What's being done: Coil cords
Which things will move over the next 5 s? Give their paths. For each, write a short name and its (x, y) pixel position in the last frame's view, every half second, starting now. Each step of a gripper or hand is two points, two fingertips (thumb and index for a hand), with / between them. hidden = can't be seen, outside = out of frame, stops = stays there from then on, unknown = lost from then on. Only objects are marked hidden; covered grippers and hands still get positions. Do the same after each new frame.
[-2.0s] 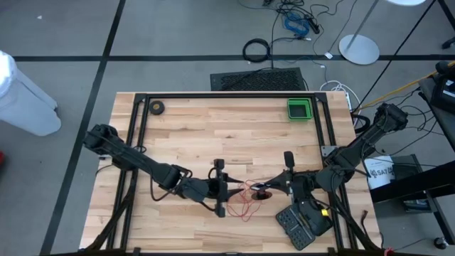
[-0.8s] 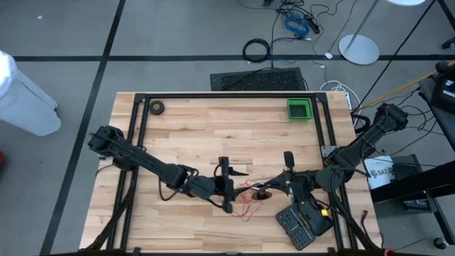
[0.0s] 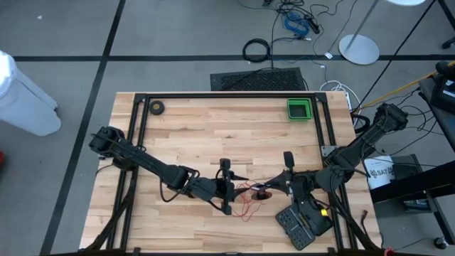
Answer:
black wire spool: (261, 191) (261, 191) (260, 190) (259, 186) (254, 178) (250, 170) (255, 181) (260, 186) (264, 191) (267, 191) (269, 194)
robot's left gripper: (249, 179)/(249, 188) (249, 181)/(249, 186) (248, 184)/(248, 185) (247, 188)/(247, 189) (249, 197)/(249, 198) (257, 198)/(256, 199) (254, 189)/(254, 190) (246, 177)/(246, 177) (239, 174)/(239, 175) (234, 177)/(234, 185) (241, 188)/(240, 197)
robot's right gripper: (265, 185)/(265, 185) (265, 185)/(265, 185) (265, 185)/(265, 185) (265, 178)/(265, 178) (262, 167)/(262, 167) (258, 166)/(258, 166) (262, 177)/(262, 177) (267, 181)/(267, 181) (272, 187)/(272, 187) (272, 186)/(272, 186) (275, 191)/(275, 191)

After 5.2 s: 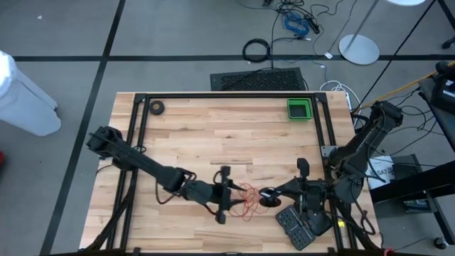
black wire spool: (269, 198) (269, 198) (269, 198) (271, 202) (272, 206) (274, 209) (277, 214) (280, 218) (270, 209) (264, 206) (262, 206)
passerby's hand: outside outside outside outside outside outside outside (36, 146)/(41, 151) (84, 55)/(86, 60) outside outside
robot's left gripper: (248, 192)/(247, 201) (245, 199)/(243, 208) (233, 191)/(233, 201) (241, 180)/(241, 189) (243, 189)/(241, 198) (244, 191)/(242, 201) (243, 198)/(241, 208) (243, 200)/(241, 210) (239, 210)/(237, 220) (239, 211)/(237, 220) (240, 216)/(238, 225)
robot's right gripper: (275, 191)/(275, 191) (275, 191)/(275, 191) (275, 191)/(275, 191) (275, 193)/(275, 193) (279, 207)/(279, 207) (278, 204)/(278, 204) (288, 221)/(288, 221) (285, 213)/(285, 213) (274, 204)/(274, 204) (268, 201)/(268, 201) (268, 202)/(268, 202)

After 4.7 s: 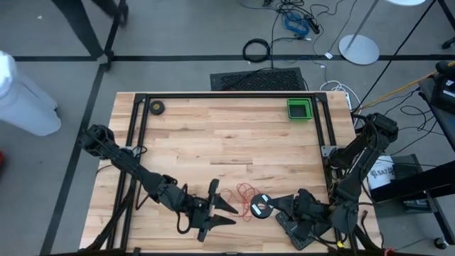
black wire spool: (262, 206) (262, 206) (261, 206) (260, 204) (259, 204) (256, 204) (253, 203) (252, 202) (251, 201) (251, 201) (250, 208)
robot's left gripper: (238, 214)/(236, 223) (241, 215)/(239, 224) (242, 210)/(241, 219) (242, 210)/(241, 219) (242, 209)/(241, 218) (242, 209)/(241, 218) (242, 207)/(241, 216) (243, 205)/(242, 214) (243, 205)/(242, 213) (240, 202)/(239, 210) (237, 203)/(237, 211)
robot's right gripper: (268, 202)/(268, 202) (267, 202)/(267, 202) (267, 201)/(267, 201) (266, 199)/(266, 199) (265, 199)/(265, 199) (261, 198)/(261, 198) (259, 197)/(259, 197) (258, 195)/(258, 195) (257, 194)/(257, 194) (257, 194)/(257, 194) (255, 205)/(255, 205)

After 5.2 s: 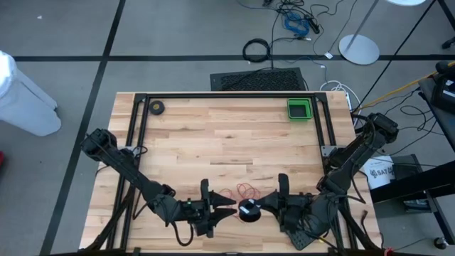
black wire spool: (250, 210) (247, 210) (247, 210) (247, 209) (246, 208) (245, 207) (243, 206) (231, 206) (221, 205) (216, 204) (216, 204)
robot's left gripper: (237, 203)/(237, 211) (238, 200)/(239, 208) (239, 198)/(239, 206) (239, 201)/(239, 205) (240, 198)/(241, 202) (241, 200)/(241, 200) (239, 199)/(239, 199) (227, 201)/(227, 201) (211, 202)/(211, 202) (210, 199)/(210, 200) (210, 199)/(210, 200)
robot's right gripper: (254, 203)/(254, 203) (251, 203)/(251, 203) (251, 203)/(251, 203) (251, 202)/(251, 202) (251, 202)/(251, 202) (250, 201)/(250, 201) (253, 197)/(253, 194) (249, 189)/(250, 182) (240, 198)/(239, 189) (225, 208)/(223, 200) (222, 207)/(220, 199)

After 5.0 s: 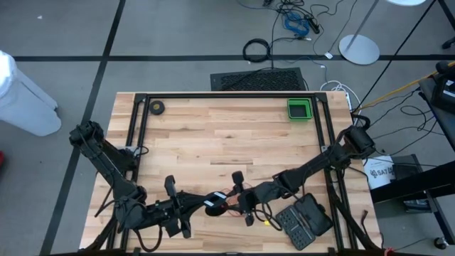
black wire spool: (216, 204) (216, 204) (216, 204) (216, 204) (215, 207) (214, 209) (215, 206) (219, 198) (223, 189) (228, 180) (233, 177)
robot's left gripper: (210, 199)/(210, 200) (210, 199)/(210, 200) (210, 199)/(210, 200) (210, 199)/(210, 200) (208, 205)/(208, 206) (207, 206)/(208, 206) (207, 204)/(207, 205) (211, 192)/(211, 192) (216, 184)/(216, 185) (220, 178)/(221, 178) (227, 173)/(227, 173)
robot's right gripper: (222, 207)/(220, 199) (222, 205)/(221, 197) (224, 201)/(223, 198) (225, 201)/(225, 201) (235, 189)/(235, 189) (252, 184)/(252, 184) (259, 194)/(259, 194) (257, 200)/(257, 200) (248, 202)/(248, 201) (238, 198)/(238, 198) (232, 196)/(232, 196)

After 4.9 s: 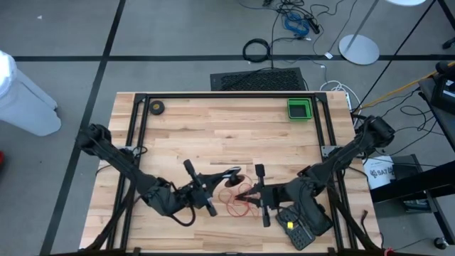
black wire spool: (233, 177) (234, 177) (225, 185) (224, 186) (223, 184) (223, 184) (222, 186) (221, 188) (219, 193) stops
robot's left gripper: (226, 174)/(226, 174) (226, 174)/(227, 174) (217, 182)/(217, 182) (216, 183)/(216, 183) (216, 181)/(216, 181) (216, 181)/(216, 181) (216, 181)/(216, 181) (214, 185)/(214, 185) (212, 190)/(212, 190) stops
robot's right gripper: (235, 197)/(235, 197) (231, 195)/(231, 195) (242, 196)/(242, 193) (235, 192)/(235, 188) (229, 194)/(229, 187) (228, 198)/(227, 191) (227, 191)/(227, 190) (228, 189)/(228, 189) (229, 195)/(229, 194) (226, 202)/(225, 195) (225, 205)/(223, 198)

